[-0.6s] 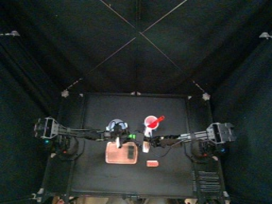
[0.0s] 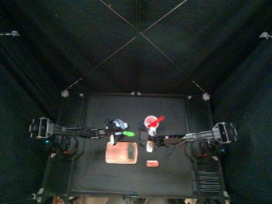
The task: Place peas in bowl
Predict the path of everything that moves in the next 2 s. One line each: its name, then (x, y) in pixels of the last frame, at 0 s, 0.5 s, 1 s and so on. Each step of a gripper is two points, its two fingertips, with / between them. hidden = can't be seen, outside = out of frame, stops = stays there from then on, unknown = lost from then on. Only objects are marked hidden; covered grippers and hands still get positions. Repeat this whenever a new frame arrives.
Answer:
green pea pod: (128, 134) (119, 127) stops
robot's left gripper: (127, 130)/(128, 138) (116, 124)/(118, 131) stops
robot's right gripper: (138, 144)/(139, 134) (143, 146)/(144, 136) stops

